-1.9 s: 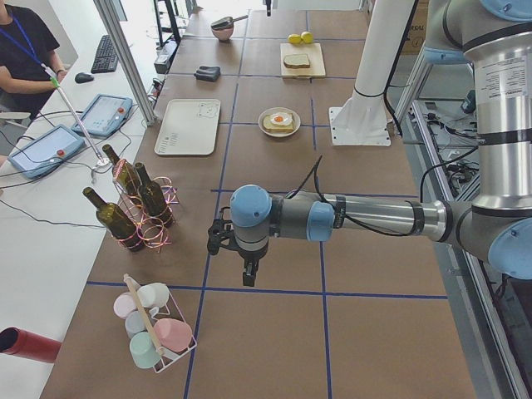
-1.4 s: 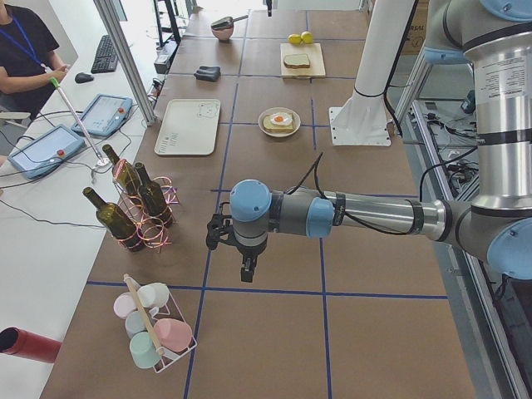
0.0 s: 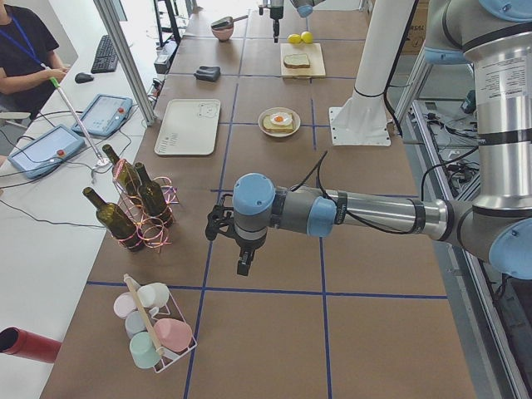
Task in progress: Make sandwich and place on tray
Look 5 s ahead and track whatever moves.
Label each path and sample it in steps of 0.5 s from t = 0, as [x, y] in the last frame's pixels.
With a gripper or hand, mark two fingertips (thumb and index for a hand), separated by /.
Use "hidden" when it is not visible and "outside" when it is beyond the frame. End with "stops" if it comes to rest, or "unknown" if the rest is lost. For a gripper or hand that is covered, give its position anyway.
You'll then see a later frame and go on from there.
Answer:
plain bread slice: [297, 61] [297, 61] [297, 61] [297, 61] [297, 61] [297, 61] [293, 63] [288, 66] [284, 73] [282, 91] [280, 110]
left gripper: [242, 275]/[244, 269] [241, 274]/[244, 269] [241, 274]/[243, 268] [240, 273]/[243, 267] [240, 273]/[243, 267] [240, 273]/[243, 267] [240, 270]/[242, 265] [239, 267]/[242, 262] [239, 264]/[241, 259] stops
right gripper: [276, 43]/[276, 40] [283, 49]/[283, 46] [291, 55]/[291, 51] [295, 57]/[295, 54] [296, 57]/[296, 54] [297, 57]/[297, 55] [294, 59]/[294, 57] [289, 62]/[289, 59] [285, 68]/[285, 66] [283, 86]/[283, 83] [281, 103]/[281, 101]
hand on the left: [60, 70]/[66, 71] [60, 71]/[66, 71] [61, 72]/[66, 71] [59, 75]/[65, 75] [57, 80]/[62, 80] [55, 84]/[58, 86] stops
hand on the right: [65, 66]/[69, 67] [65, 66]/[69, 68] [65, 66]/[69, 68] [64, 68]/[67, 71] [62, 71]/[63, 76] [60, 75]/[59, 81] stops

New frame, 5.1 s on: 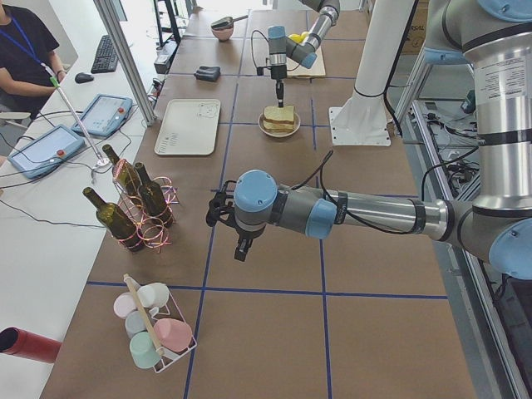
plain bread slice: [279, 115] [279, 115] [278, 116] [278, 116] [278, 116] [278, 116] [278, 116] [278, 116] [278, 115] [262, 109] [236, 106]
round white plate: [279, 122] [279, 122] [279, 122] [279, 122] [279, 122] [279, 122] [279, 122] [279, 122] [279, 120] [263, 114] [238, 110]
bread slice with fried egg: [278, 122] [278, 122] [278, 122] [278, 122] [278, 122] [278, 122] [278, 122] [279, 122] [279, 120] [263, 114] [238, 110]
left gripper: [239, 261]/[242, 256] [241, 255]/[243, 250] [242, 248]/[245, 243] [252, 220]/[254, 215] [264, 186]/[266, 181] [276, 151]/[278, 147] [281, 141]/[282, 137] [284, 139]/[284, 135] [284, 136]/[284, 133] [271, 129]/[271, 125] [249, 123]/[249, 120]
right gripper: [281, 108]/[281, 106] [279, 108]/[279, 105] [277, 107]/[277, 104] [270, 93]/[271, 90] [262, 75]/[265, 72] [254, 56]/[258, 54] [252, 52]/[256, 49] stops

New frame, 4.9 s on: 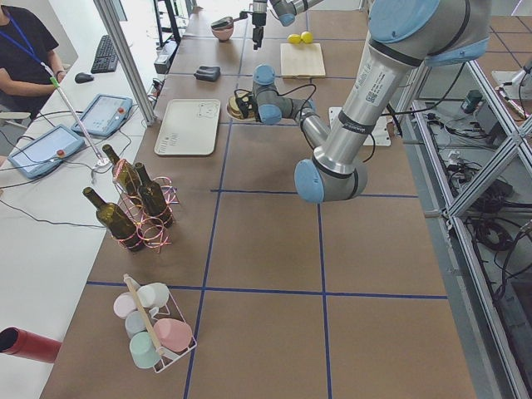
plain bread slice: [244, 103] [215, 112] [194, 118] stops
round white plate: [247, 107] [218, 116] [197, 122] stops
bread slice with fried egg: [246, 107] [217, 116] [196, 122] stops
left gripper: [257, 121]/[257, 118] [230, 127]/[230, 124] [210, 133]/[210, 129] [210, 137]/[210, 133] [225, 143]/[226, 138] [235, 159]/[237, 154] [236, 201]/[239, 196] [237, 244]/[241, 239] [238, 258]/[243, 254] [239, 266]/[245, 261] [242, 273]/[247, 269]

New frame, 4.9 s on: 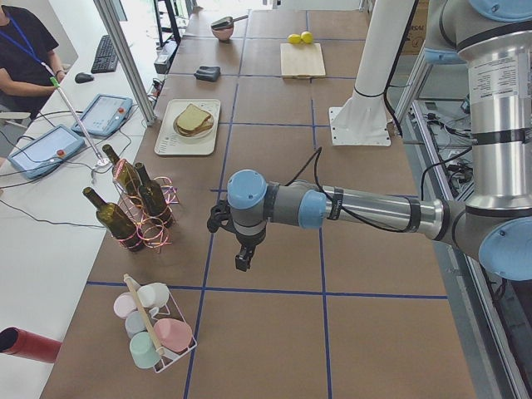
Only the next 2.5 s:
left gripper: [240, 271]/[246, 267] [245, 276]/[251, 273] [249, 281]/[255, 279] stops
hand on the left: [54, 86]/[57, 88] [54, 86]/[57, 88] [54, 86]/[57, 88] [54, 86]/[57, 88] [49, 80]/[53, 82] [37, 64]/[41, 66]

